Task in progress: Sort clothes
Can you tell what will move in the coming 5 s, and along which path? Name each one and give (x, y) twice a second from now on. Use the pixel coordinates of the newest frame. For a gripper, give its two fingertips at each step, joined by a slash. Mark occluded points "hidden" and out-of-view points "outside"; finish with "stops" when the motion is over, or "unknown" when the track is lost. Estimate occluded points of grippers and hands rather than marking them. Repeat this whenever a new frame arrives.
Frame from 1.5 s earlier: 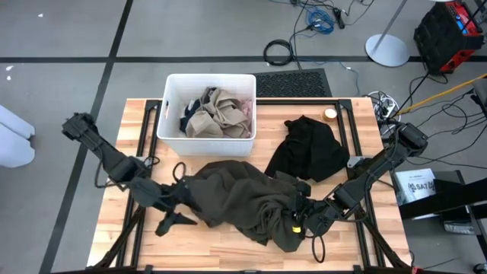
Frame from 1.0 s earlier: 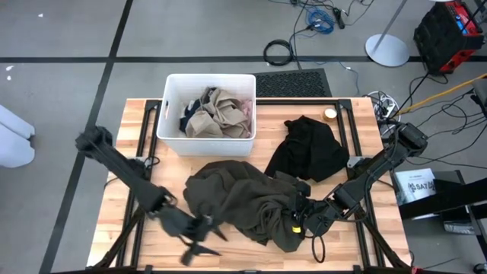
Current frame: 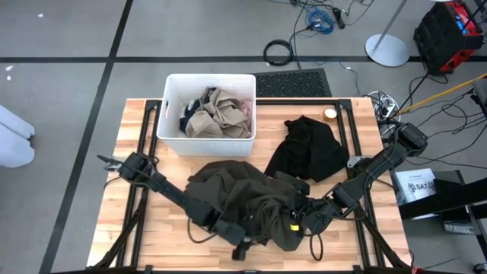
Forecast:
dark olive garment: (247, 202) (247, 201) (247, 201) (247, 201) (247, 200) (242, 201) (240, 202) (240, 202) (238, 203) (231, 203) (226, 203)
robot's left gripper: (260, 234)/(258, 246) (255, 227)/(255, 239) (249, 222)/(249, 233) (251, 228)/(251, 228) (238, 206)/(238, 207) (210, 186)/(210, 187) (211, 188)/(211, 189) (214, 194)/(214, 196) (212, 196)/(212, 198) (199, 183)/(199, 185) (197, 184)/(197, 185)
robot's right gripper: (278, 209)/(278, 209) (278, 208)/(278, 208) (276, 204)/(276, 204) (277, 204)/(277, 204) (272, 218)/(273, 209) (285, 233)/(285, 222) (277, 240)/(278, 230) (278, 239)/(278, 230) (280, 232)/(279, 223) (277, 229)/(276, 220) (275, 228)/(275, 219)

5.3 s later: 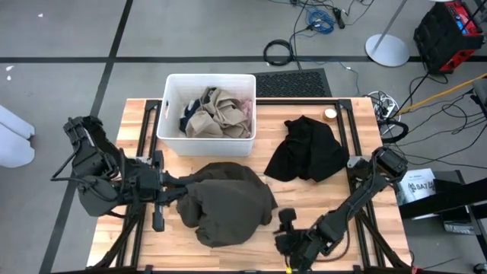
dark olive garment: (226, 203) (226, 203) (226, 203) (224, 203) (223, 203) (222, 203) (222, 203) (222, 207) (228, 218) (253, 198) (231, 146)
robot's left gripper: (197, 184)/(197, 185) (198, 180)/(198, 181) (199, 178)/(199, 180) (199, 186)/(199, 188) (195, 189)/(195, 191) (196, 188)/(195, 190) (196, 188)/(196, 190) (196, 188)/(196, 190) (183, 194)/(183, 196) (169, 146)/(169, 149) (119, 104)/(118, 105)
robot's right gripper: (275, 242)/(273, 233) (270, 232)/(269, 224) (263, 219)/(263, 212) (265, 222)/(265, 222) (288, 230)/(288, 229) (272, 234)/(274, 221) (264, 226)/(266, 213) (259, 222)/(259, 221) (272, 211)/(272, 211) (300, 139)/(300, 139) (324, 98)/(324, 98)

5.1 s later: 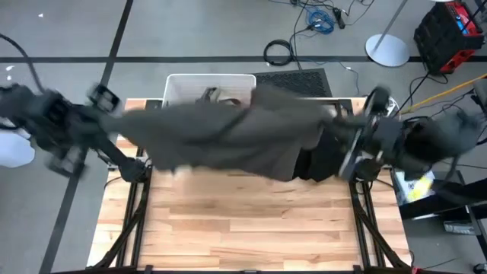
dark olive garment: (227, 135) (244, 211) (238, 229) stops
robot's left gripper: (128, 122)/(127, 124) (195, 228)/(195, 229) (197, 240)/(197, 241) (193, 192)/(193, 192) (194, 199)/(195, 200) (178, 186)/(183, 194) (205, 190)/(209, 201) (215, 197)/(218, 210) stops
robot's right gripper: (319, 115)/(319, 115) (307, 217)/(307, 217) (296, 228)/(296, 228) (298, 190)/(298, 190) (300, 194)/(300, 194) (299, 195)/(299, 195) (296, 199)/(297, 198) (297, 209)/(306, 201) (294, 216)/(303, 208) (295, 215)/(302, 209) (293, 215)/(294, 214)

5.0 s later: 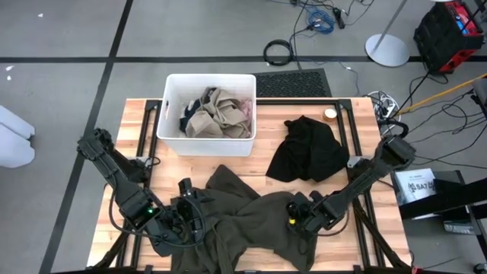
dark olive garment: (238, 226) (233, 222) (226, 221) (213, 223) (216, 225) (221, 227) (243, 222) (263, 215) (263, 218) stops
robot's left gripper: (215, 199)/(218, 211) (212, 197)/(214, 210) (202, 194)/(203, 208) (197, 190)/(197, 204) (195, 187)/(195, 201) (195, 187)/(195, 201) (193, 191)/(192, 206) (195, 190)/(194, 205) (195, 190)/(194, 205) (195, 190)/(195, 205) (200, 204)/(200, 218)
robot's right gripper: (293, 215)/(294, 214) (281, 206)/(281, 205) (258, 200)/(258, 199) (213, 210)/(213, 208) (196, 216)/(196, 214) (224, 213)/(225, 211) (271, 207)/(271, 205) (265, 197)/(266, 195) (263, 210)/(265, 200) (257, 210)/(259, 200) (268, 202)/(270, 191)

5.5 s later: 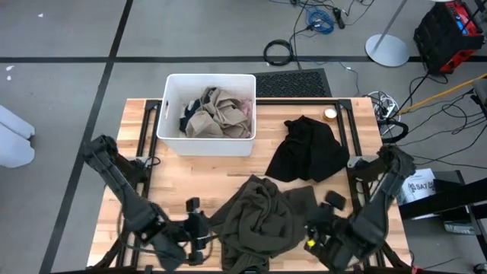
dark olive garment: (262, 221) (262, 221) (262, 221) (262, 221) (262, 221) (261, 221) (257, 223) (254, 223) (250, 218) (241, 196) (212, 132)
robot's left gripper: (218, 222)/(219, 235) (233, 193)/(234, 203) (226, 171)/(227, 178) (222, 180)/(224, 185) (221, 178)/(225, 184) (227, 190)/(234, 200) (235, 203)/(241, 211) (240, 213)/(240, 214) (249, 218)/(249, 219) (241, 199)/(240, 199) (209, 130)/(208, 131)
robot's right gripper: (304, 223)/(308, 213) (316, 240)/(322, 233) (309, 248)/(313, 242) (300, 247)/(304, 241) (299, 252)/(306, 242) (290, 235)/(301, 230) (270, 230)/(283, 225) (274, 228)/(275, 227) (266, 222)/(268, 221) (257, 195)/(257, 193) (236, 123)/(235, 120)

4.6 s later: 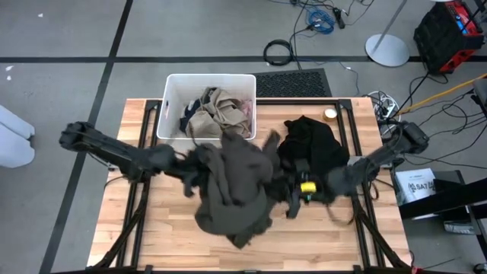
dark olive garment: (237, 186) (205, 118) (200, 72) (204, 92) (208, 113) (208, 116) (214, 118) (217, 118) stops
robot's left gripper: (235, 187)/(234, 187) (206, 116)/(205, 117) (200, 64)/(200, 64) (198, 88)/(198, 89) (195, 117)/(196, 118) (196, 123)/(197, 124) (204, 134)/(204, 135) (197, 124)/(198, 125) (192, 118)/(196, 127) (189, 98)/(195, 109) (224, 123)/(225, 132)
robot's right gripper: (256, 183)/(256, 181) (227, 105)/(226, 103) (206, 54)/(206, 53) (201, 86)/(201, 85) (219, 120)/(220, 119) (223, 125)/(224, 124) (237, 127)/(238, 126) (233, 125)/(237, 118) (231, 122)/(236, 111) (234, 112)/(239, 98) (254, 99)/(260, 83)

